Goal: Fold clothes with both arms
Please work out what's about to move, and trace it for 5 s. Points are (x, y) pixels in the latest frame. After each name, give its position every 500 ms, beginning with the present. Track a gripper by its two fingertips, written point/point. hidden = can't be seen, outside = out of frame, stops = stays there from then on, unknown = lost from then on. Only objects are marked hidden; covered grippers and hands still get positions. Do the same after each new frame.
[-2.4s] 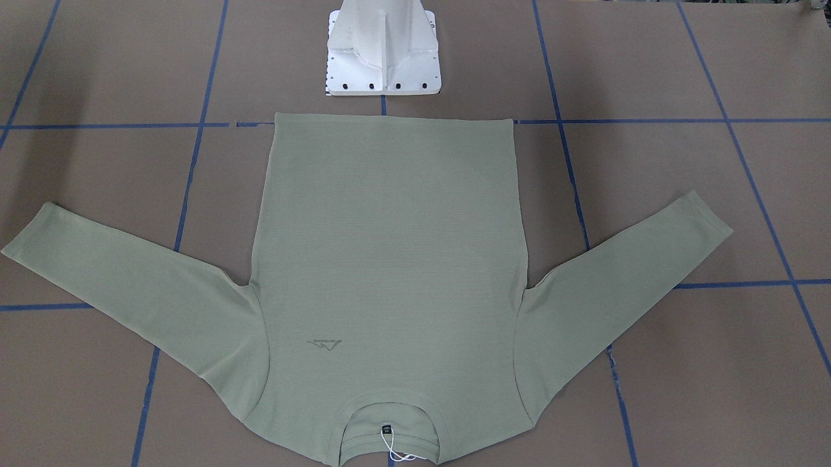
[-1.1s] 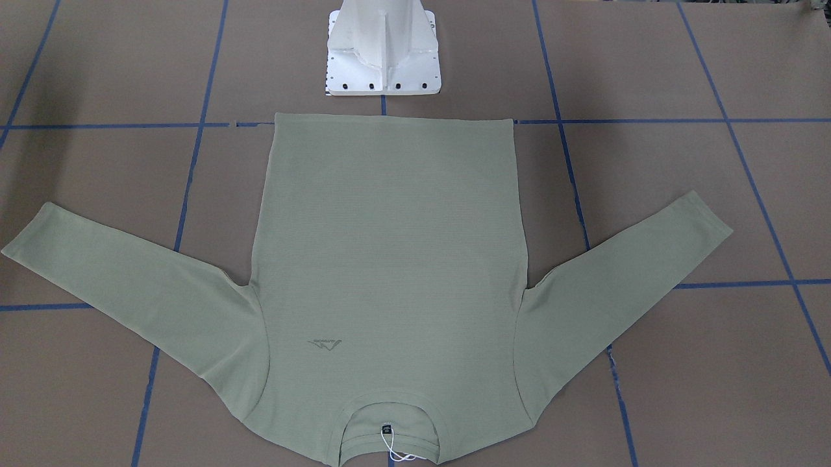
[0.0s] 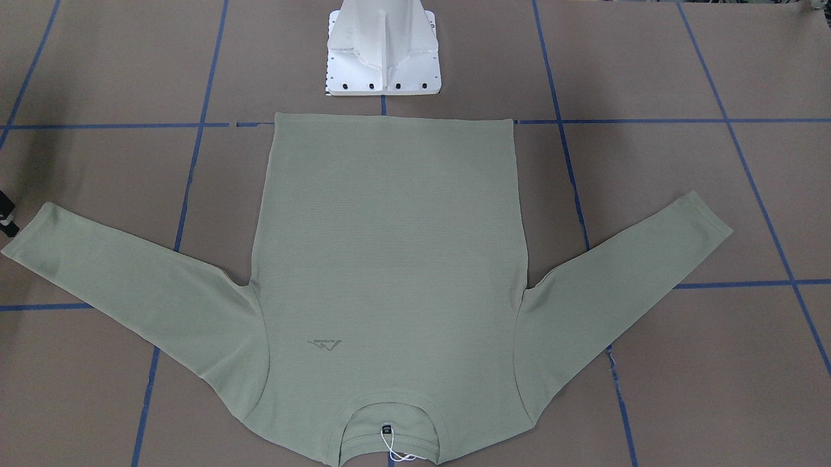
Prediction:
green long-sleeved shirt: (386, 288) (386, 288) (386, 288) (386, 288) (386, 288) (386, 288) (391, 289) (396, 289) (410, 291) (419, 292) (421, 291)
robot's right gripper: (17, 234)/outside (28, 247)/outside (36, 246)/outside (34, 248)/(2, 251) (26, 250)/(13, 252) (22, 251)/(22, 251) (28, 242)/(28, 242) (90, 241)/(89, 241) (250, 265)/(249, 265) (418, 322)/(418, 322) (477, 300)/(477, 300)

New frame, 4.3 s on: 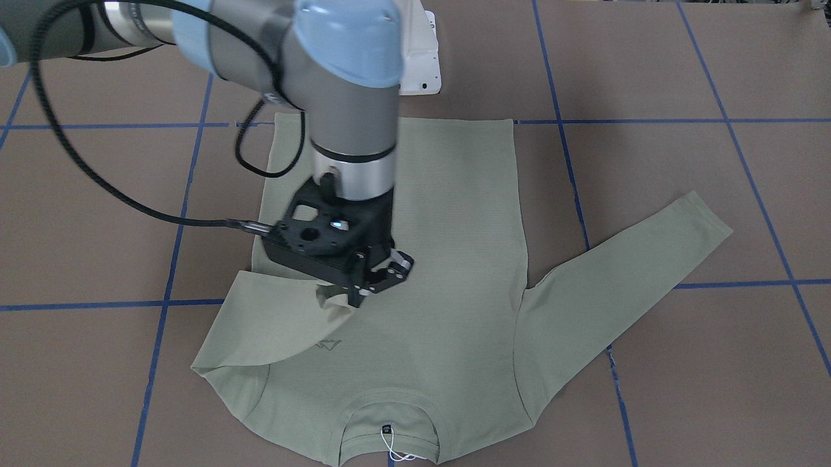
robot's left gripper: outside outside outside outside outside outside outside (793, 194)/(741, 174) (750, 201)/(704, 184) (725, 203)/(683, 186) (713, 203)/(682, 190)
robot's right gripper: (354, 302)/(353, 302) (451, 316)/(451, 316) (494, 290)/(494, 290) (496, 293)/(496, 293) (512, 296)/(486, 291) (530, 301)/(469, 289) (436, 315)/(367, 307) (226, 303)/(153, 308) (109, 248)/(37, 255) (101, 239)/(30, 246) (101, 234)/(29, 242)

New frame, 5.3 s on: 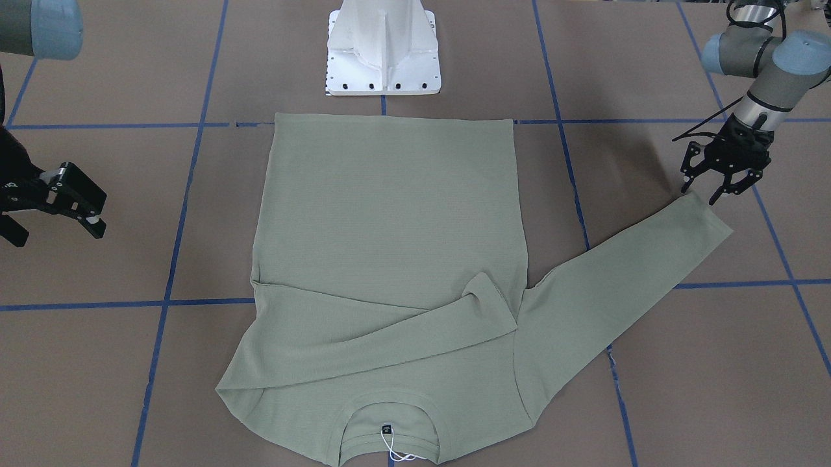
green long-sleeved shirt: (422, 291) (421, 291) (420, 292) (411, 293) (400, 294) (391, 291) stops
robot's left gripper: (709, 203)/(682, 191) (695, 201)/(689, 198) (681, 204)/(680, 204) (662, 243)/(661, 242) (563, 295)/(562, 295) (378, 275)/(377, 274) (307, 243)/(306, 243) (314, 243)/(293, 228) (400, 264)/(353, 235) (549, 296)/(499, 267) (605, 293)/(556, 261)
robot's right gripper: (101, 234)/(30, 242) (101, 234)/(30, 241) (100, 234)/(29, 242) (97, 235)/(27, 242) (94, 235)/(24, 242) (93, 236)/(23, 242) (92, 236)/(23, 242) (99, 235)/(29, 242) (177, 232)/(109, 245) (274, 249)/(215, 266) (359, 275)/(310, 286)

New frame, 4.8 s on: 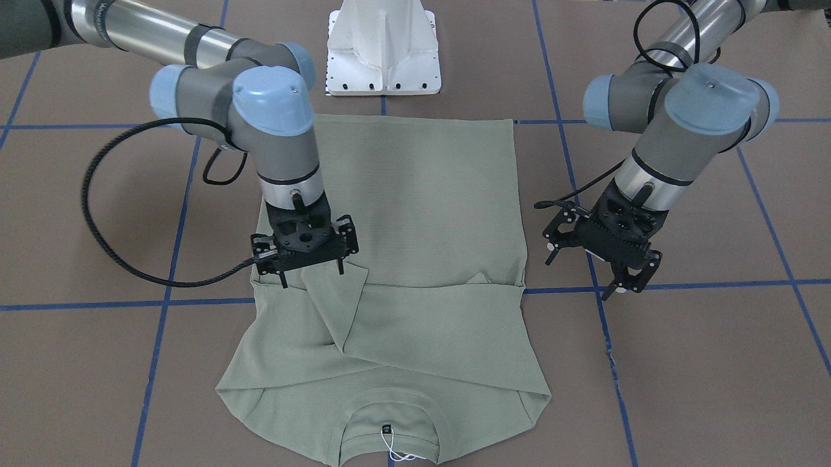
robot's right gripper: (335, 270)/(282, 283) (382, 277)/(341, 285) (382, 280)/(351, 285) (377, 277)/(352, 281) (374, 274)/(352, 278) (366, 275)/(354, 277) (363, 275)/(358, 276) (362, 274)/(361, 275) (349, 272)/(349, 272) (277, 287)/(277, 287) (252, 308)/(251, 308)

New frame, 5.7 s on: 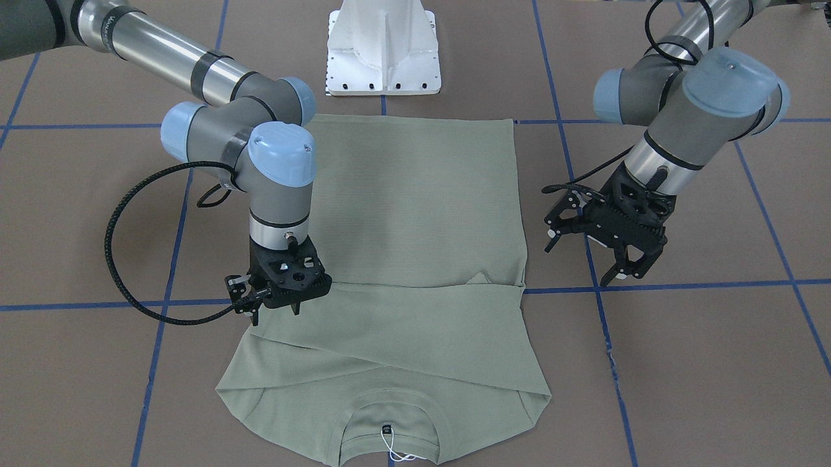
robot's left gripper: (600, 282)/(550, 251) (590, 233)/(540, 208) (546, 152)/(503, 133) (532, 121)/(496, 110) (525, 123)/(496, 118) (519, 126)/(493, 122) (514, 127)/(491, 124) (514, 126)/(491, 124) (514, 127)/(492, 124) (513, 128)/(492, 125) (500, 127)/(496, 126)
robot's right gripper: (289, 313)/(258, 321) (303, 231)/(250, 238) (303, 139)/(259, 139) (300, 101)/(260, 103) (282, 105)/(245, 109) stops

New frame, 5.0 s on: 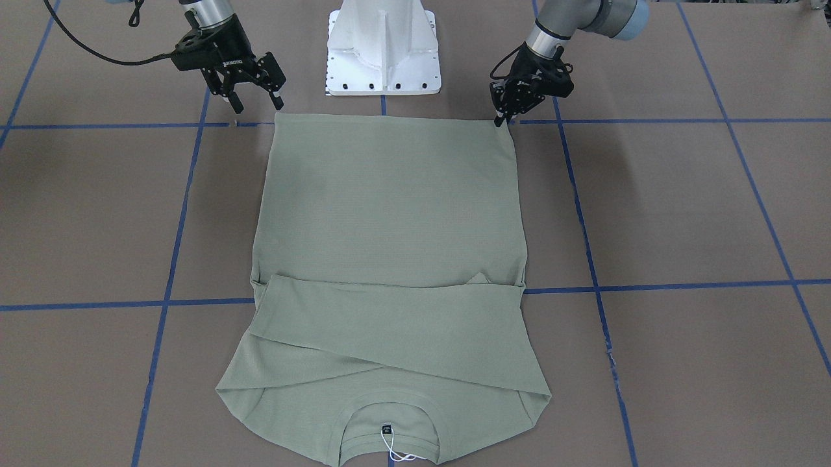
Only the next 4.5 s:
green long-sleeved shirt: (388, 291) (388, 291) (387, 290) (387, 289) (387, 289) (387, 289) (387, 289) (382, 272) (381, 252) (380, 233)
robot's left gripper: (501, 127)/(495, 126) (498, 124)/(497, 124) (488, 114)/(487, 114) (482, 108)/(481, 108) (481, 108)/(480, 107) (481, 108)/(479, 107) (481, 107)/(479, 107) (476, 78)/(475, 77) outside (484, 78)/(482, 78)
robot's right gripper: (280, 110)/(244, 113) (281, 112)/(246, 114) (283, 112)/(256, 108) (297, 116)/(270, 111) (295, 119)/(268, 114) (294, 122)/(271, 118) (286, 124)/(279, 122) (271, 85)/(270, 85) (250, 23)/(249, 23) (259, 92)/(257, 92)

